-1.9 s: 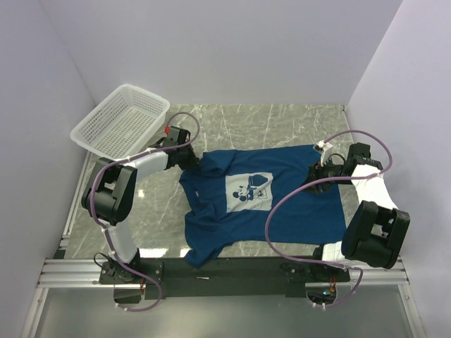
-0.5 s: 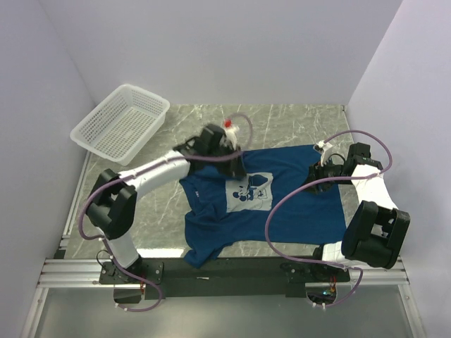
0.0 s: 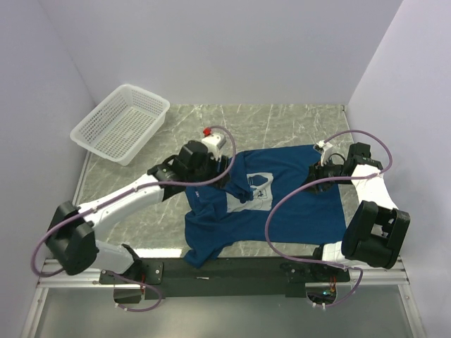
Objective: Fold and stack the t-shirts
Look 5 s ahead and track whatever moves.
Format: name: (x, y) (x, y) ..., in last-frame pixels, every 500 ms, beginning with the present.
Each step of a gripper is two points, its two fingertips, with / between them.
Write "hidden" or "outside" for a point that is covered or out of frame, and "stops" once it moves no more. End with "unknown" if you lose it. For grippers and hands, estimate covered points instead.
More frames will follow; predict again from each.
robot's left gripper: (216, 172)/(230, 178) (222, 177)/(234, 177) (227, 175)/(233, 175) (256, 163)/(257, 163) (261, 169)/(274, 170) (253, 170)/(260, 173) (255, 186)/(264, 191) (257, 186)/(261, 188) (257, 178)/(257, 178) (240, 153)/(240, 153) (233, 158)/(234, 158)

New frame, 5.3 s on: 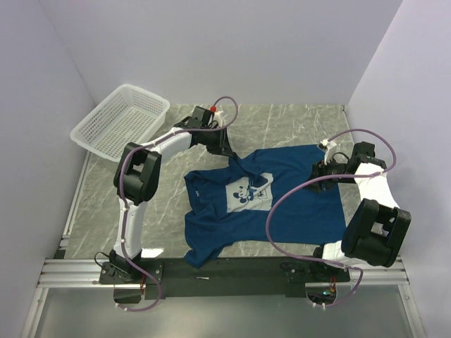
blue t-shirt with cartoon print: (264, 201) (264, 201) (264, 201) (264, 201) (264, 200) (264, 200) (264, 200) (264, 200) (262, 196) (249, 163) (236, 138)
robot's left gripper: (231, 155)/(234, 155) (226, 149)/(233, 151) (225, 156)/(232, 159) (234, 159)/(236, 160) (230, 152)/(230, 152) (225, 153)/(225, 153) (226, 152)/(226, 152) (226, 150)/(226, 150) (224, 145)/(224, 145) (200, 111)/(200, 111) (102, 54)/(102, 54)
robot's right gripper: (303, 186)/(310, 181) (302, 186)/(310, 181) (302, 186)/(310, 181) (302, 186)/(310, 181) (313, 169)/(323, 165) (329, 145)/(338, 146) (326, 144)/(334, 145) (324, 146)/(327, 146) (321, 153)/(321, 153) (338, 130)/(338, 130) (406, 73)/(406, 73)

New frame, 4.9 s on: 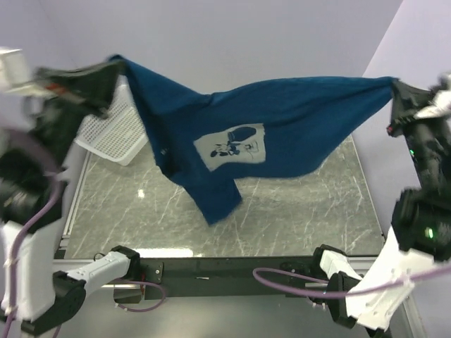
blue t-shirt with cartoon print: (238, 134) (228, 158) (237, 172) (242, 184) (244, 181) (245, 173) (244, 173) (244, 176) (244, 178) stops
robot's left gripper: (124, 58)/(124, 58) (57, 57)/(57, 57) (122, 59)/(122, 59) (203, 95)/(203, 95) (200, 97)/(200, 97) (194, 93)/(194, 93) (196, 97)/(196, 97) (196, 110)/(196, 110) (195, 115)/(195, 115) (195, 121)/(195, 121) (194, 126)/(194, 126)
robot's right gripper: (395, 77)/(395, 77) (449, 73)/(449, 73) (392, 79)/(392, 79) (328, 130)/(328, 130) (322, 118)/(322, 118) (321, 113)/(321, 113) (323, 121)/(323, 121) (323, 125)/(323, 125) stops

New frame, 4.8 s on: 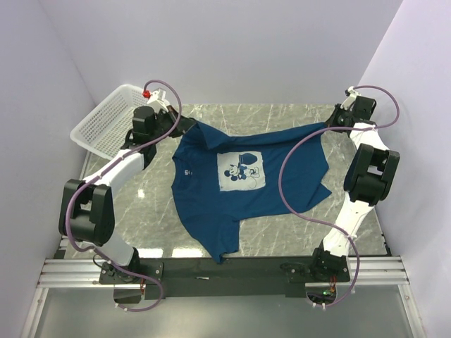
robot's left gripper: (194, 122)/(194, 122) (194, 128)/(194, 128) (193, 130)/(193, 130) (194, 138)/(194, 138) (196, 140)/(196, 140) (197, 148)/(197, 148) (186, 171)/(196, 167) (156, 169)/(170, 161) (150, 182)/(162, 172) stops
robot's right gripper: (325, 124)/(325, 124) (326, 128)/(326, 128) (326, 132)/(326, 132) (329, 132)/(339, 136) (323, 136)/(333, 138) (321, 138)/(331, 140) (315, 142)/(324, 142) (231, 175)/(235, 168) (219, 171)/(227, 171) (216, 176)/(224, 176) (217, 176)/(223, 176)

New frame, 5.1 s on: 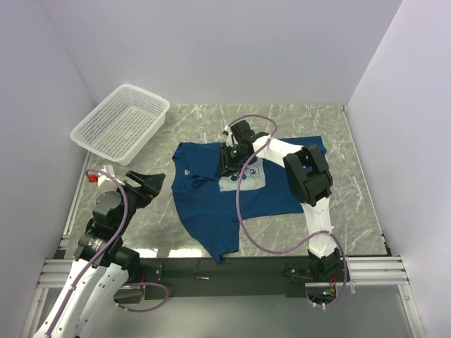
blue t-shirt with cartoon print: (244, 184) (244, 184) (244, 184) (244, 184) (244, 184) (244, 184) (244, 184) (244, 184) (244, 184) (247, 181) (250, 176)
robot's left gripper: (151, 184)/(163, 174) (151, 184)/(163, 174) (151, 184)/(162, 174) (151, 184)/(163, 174) (153, 185)/(165, 175) (166, 187)/(177, 178) (175, 207)/(187, 197) (169, 204)/(180, 192) (168, 200)/(181, 191) (168, 196)/(181, 189) (183, 195)/(197, 190)
robot's right gripper: (217, 175)/(222, 176) (220, 176)/(220, 176) (225, 174)/(225, 174) (236, 171)/(236, 171) (236, 172)/(244, 171) (236, 176)/(242, 173) (251, 247)/(242, 232) (234, 252)/(227, 240) (232, 248)/(231, 246) (225, 191)/(225, 190) (240, 193)/(244, 180)

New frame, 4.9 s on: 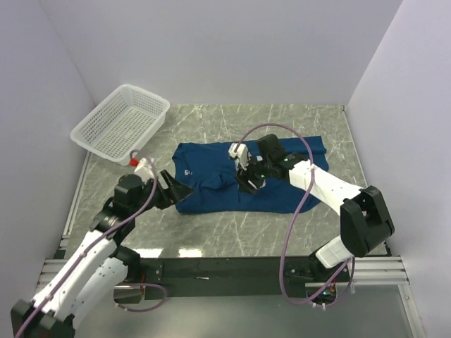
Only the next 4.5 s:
robot's left gripper: (181, 195)/(193, 189) (201, 172)/(213, 169) (209, 170)/(219, 173) (208, 174)/(214, 176) (213, 173)/(213, 173) (211, 206)/(220, 209) (211, 183)/(218, 193) (220, 190)/(222, 201) (221, 193)/(221, 193) (221, 187)/(221, 187)
robot's right gripper: (239, 190)/(244, 178) (252, 187)/(256, 176) (258, 181)/(263, 171) (259, 182)/(264, 172) (259, 182)/(264, 172) (259, 183)/(264, 174) (259, 184)/(264, 175) (259, 185)/(264, 175) (261, 184)/(266, 175) (315, 188)/(322, 176)

